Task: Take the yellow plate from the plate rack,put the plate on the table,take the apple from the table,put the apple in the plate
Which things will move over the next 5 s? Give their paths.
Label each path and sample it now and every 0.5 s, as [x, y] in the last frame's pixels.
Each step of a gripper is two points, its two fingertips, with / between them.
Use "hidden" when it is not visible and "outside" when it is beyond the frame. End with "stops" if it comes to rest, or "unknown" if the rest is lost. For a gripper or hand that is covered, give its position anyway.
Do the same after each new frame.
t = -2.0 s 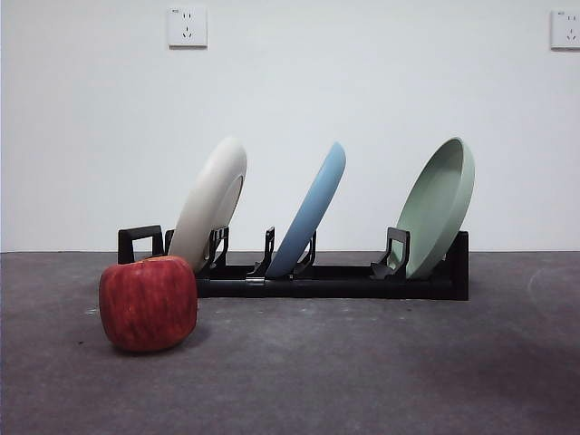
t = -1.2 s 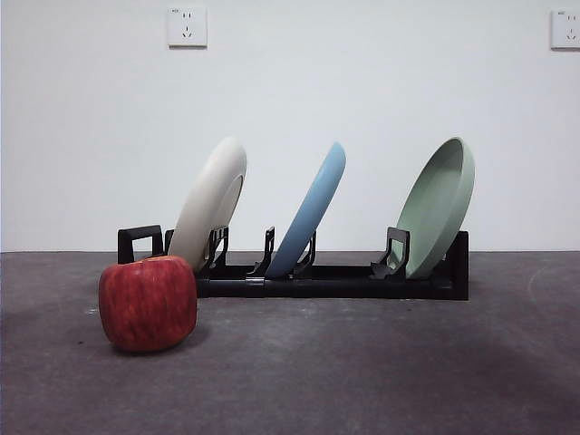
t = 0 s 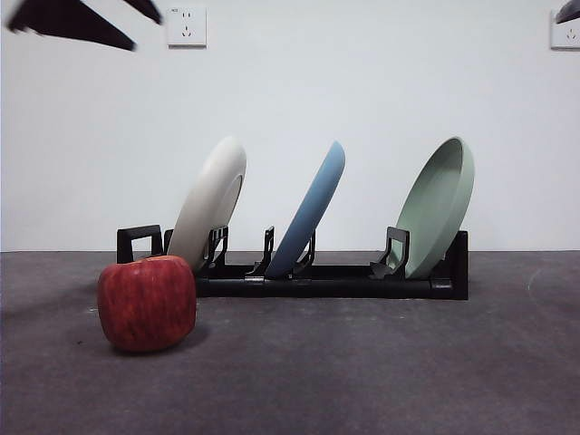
pale cream plate: [208, 207] [208, 207] [209, 208] [191, 159] [156, 54] [230, 34] [387, 135] [391, 309] [394, 345] stops
left gripper: [135, 47]/[160, 22] [207, 122]/[234, 104] [225, 140]/[235, 133] [223, 96]/[227, 93] outside outside [478, 77]/[485, 82] [478, 318]/[486, 329] [448, 276]/[505, 307] outside outside

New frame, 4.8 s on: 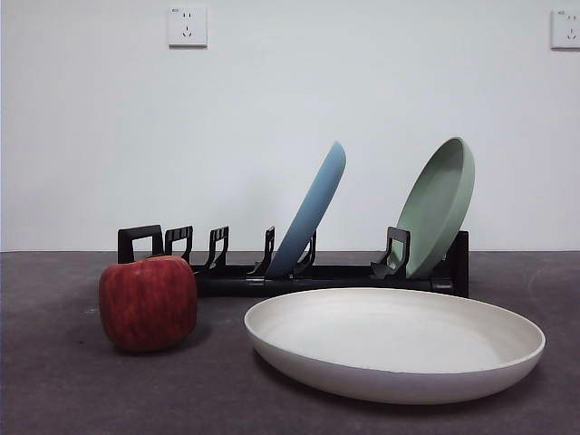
red apple: [149, 304] [149, 304] [149, 304] [150, 304] [222, 176] [347, 118] [398, 232] [393, 301] [398, 310] stops
right gripper: outside [251, 41]/[255, 46] [149, 169]/[213, 175] [92, 300]/[188, 289] [170, 193]/[258, 193] [296, 135]/[382, 138] [344, 256]/[436, 245] [338, 327]/[432, 311] [325, 336]/[439, 318] [316, 268]/[423, 270] [348, 142]/[418, 161]

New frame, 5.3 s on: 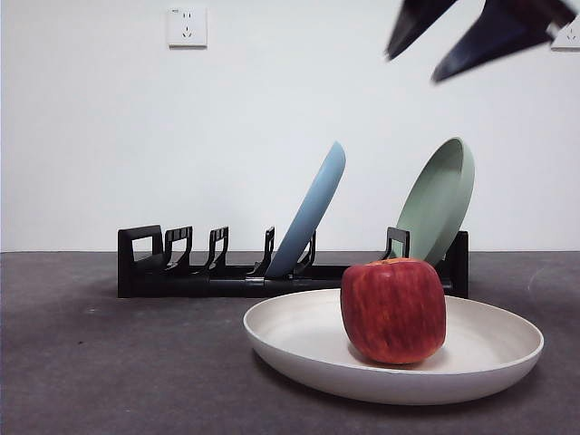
left gripper: outside [73, 17]/[79, 11] [52, 74]/[59, 66] [28, 69]/[35, 60] outside outside outside outside outside outside outside
right gripper: [388, 59]/[433, 81] [464, 101]/[480, 112] [508, 147]/[513, 155] [513, 158]/[518, 166] [513, 158]/[518, 166] [513, 158]/[518, 166] [513, 158]/[518, 166] [513, 158]/[518, 166] outside outside outside

